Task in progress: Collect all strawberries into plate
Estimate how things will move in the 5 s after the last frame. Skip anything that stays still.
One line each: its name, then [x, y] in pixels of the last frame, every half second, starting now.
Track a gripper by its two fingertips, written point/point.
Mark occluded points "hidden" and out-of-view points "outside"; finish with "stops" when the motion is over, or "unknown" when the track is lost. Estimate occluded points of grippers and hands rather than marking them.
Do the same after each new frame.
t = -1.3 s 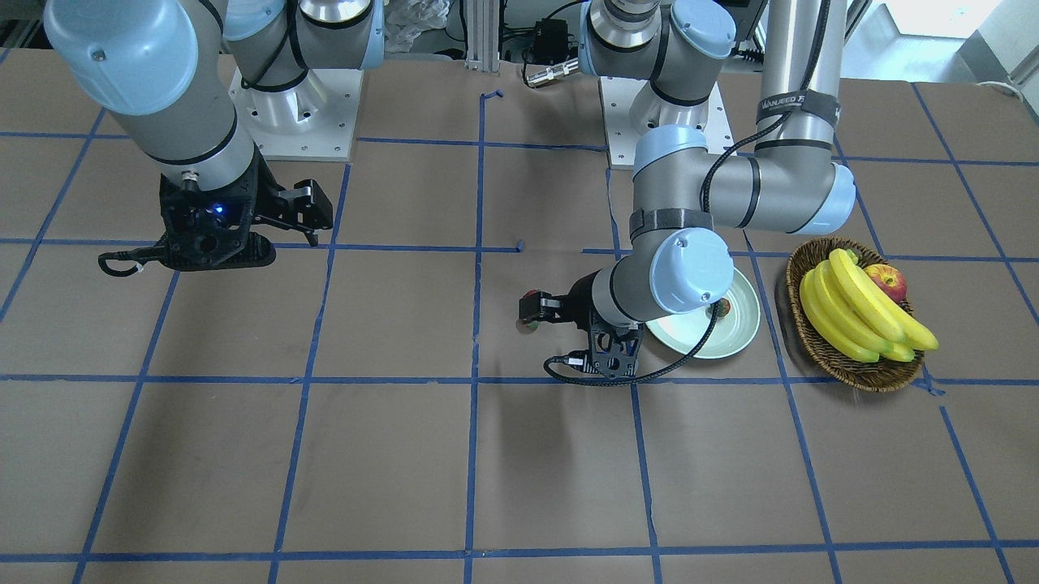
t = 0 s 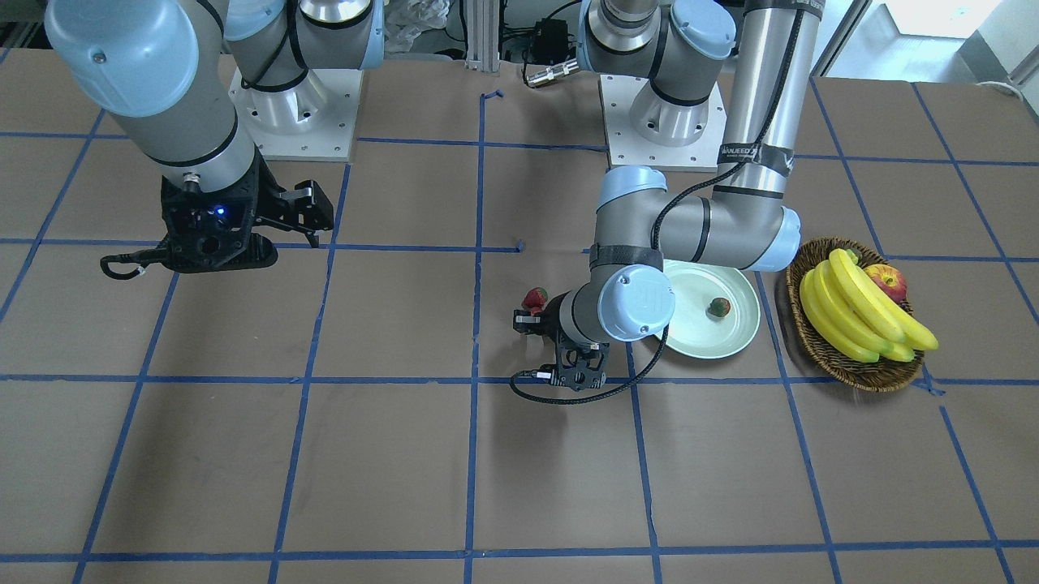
red strawberry: hidden hidden hidden hidden [703, 346] hidden hidden [659, 316] stops
robot's left gripper: [543, 329]/[526, 327] [550, 330]/[534, 329] [600, 334]/[584, 333] [699, 323]/[684, 321] [725, 317]/[691, 313] [724, 316]/[667, 310] [652, 306]/[595, 306] [593, 302]/[538, 296] [567, 298]/[514, 287] [555, 291]/[513, 282] [546, 300]/[519, 293]

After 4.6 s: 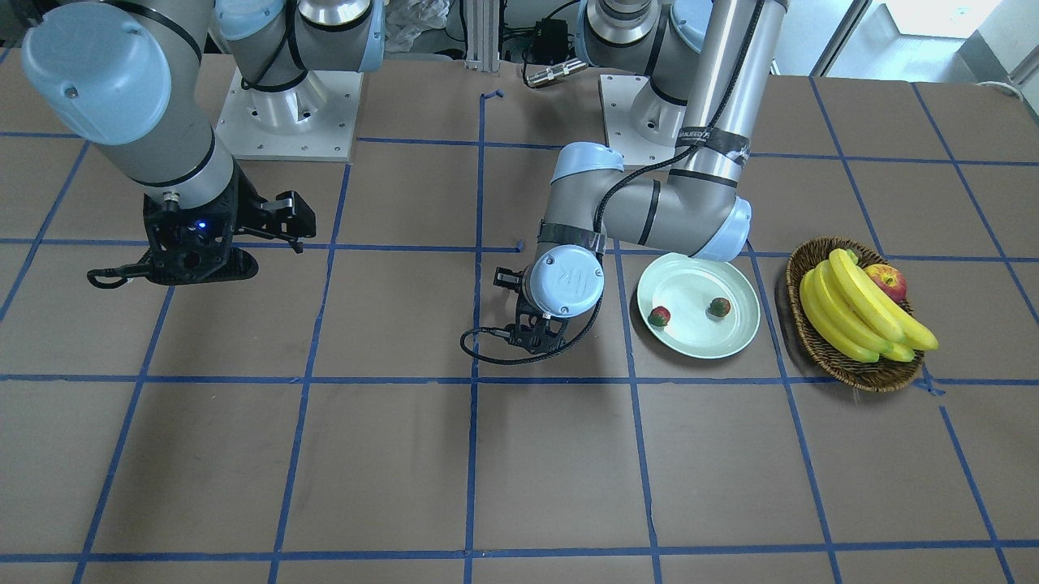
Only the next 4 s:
robot's left gripper: [554, 291]/[514, 282] [541, 301]/[523, 296] [551, 306]/[534, 301] [622, 303]/[604, 297] [692, 303]/[674, 295] [721, 311]/[680, 293] [743, 314]/[682, 291] [735, 293]/[666, 285] [736, 264]/[664, 262]
robot's right gripper: [298, 248]/[221, 254] [298, 248]/[221, 254] [297, 248]/[220, 254] [297, 248]/[220, 255] [297, 246]/[220, 252] [293, 241]/[215, 245] [281, 234]/[202, 237] [277, 241]/[195, 243] [280, 243]/[196, 245]

